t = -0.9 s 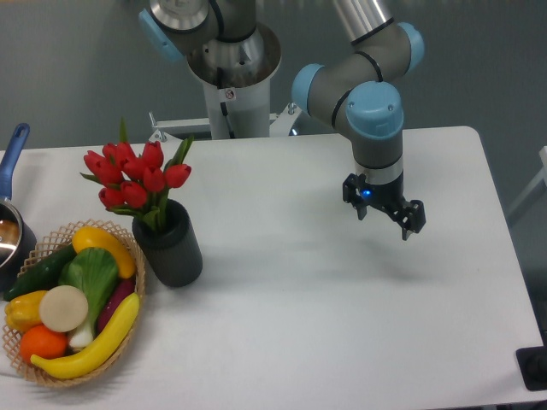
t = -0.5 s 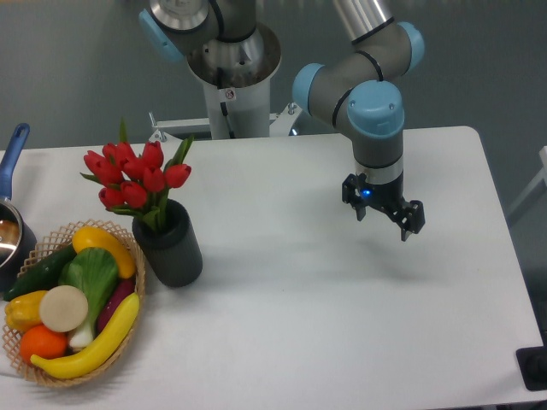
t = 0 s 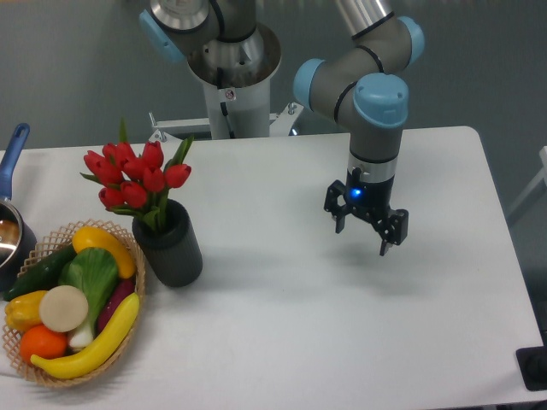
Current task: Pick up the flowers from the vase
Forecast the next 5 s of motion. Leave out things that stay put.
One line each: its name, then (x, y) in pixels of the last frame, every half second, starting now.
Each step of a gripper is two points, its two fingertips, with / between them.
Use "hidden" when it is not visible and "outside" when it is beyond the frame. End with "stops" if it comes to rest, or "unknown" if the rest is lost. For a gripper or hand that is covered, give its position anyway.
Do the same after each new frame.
red tulip bouquet: (140, 181) (140, 181) (140, 181) (140, 181) (140, 181) (140, 181) (137, 184) (132, 189) (131, 188) (132, 165) (148, 149)
gripper: (383, 250)/(342, 230) (351, 261)/(308, 239) (272, 258)/(232, 224) (237, 227)/(199, 193) (209, 210)/(174, 176) (173, 210)/(144, 173) (160, 224)/(133, 185) (144, 212)/(142, 210) (144, 209)/(142, 207) (142, 187)/(139, 185) (153, 166)/(150, 163)

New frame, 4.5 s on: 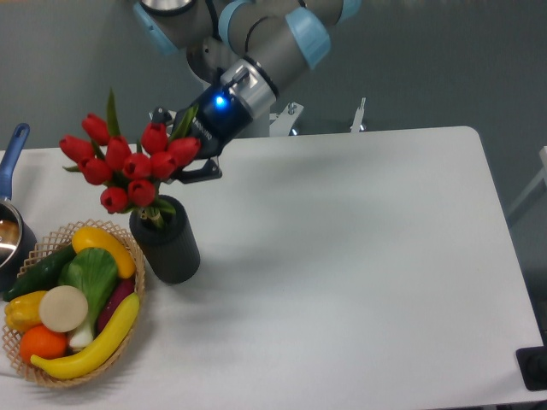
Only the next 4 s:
red tulip bouquet: (132, 165) (148, 149) (163, 133) (197, 129) (257, 139) (305, 177) (344, 229) (368, 253) (389, 254)
gripper: (142, 187)/(139, 185) (153, 166)/(150, 163) (163, 157)/(160, 154) (198, 150)/(195, 148) (271, 170)/(260, 164) (316, 194)/(312, 193) (357, 242)/(353, 241) (376, 248)/(374, 248) (405, 234)/(404, 233)

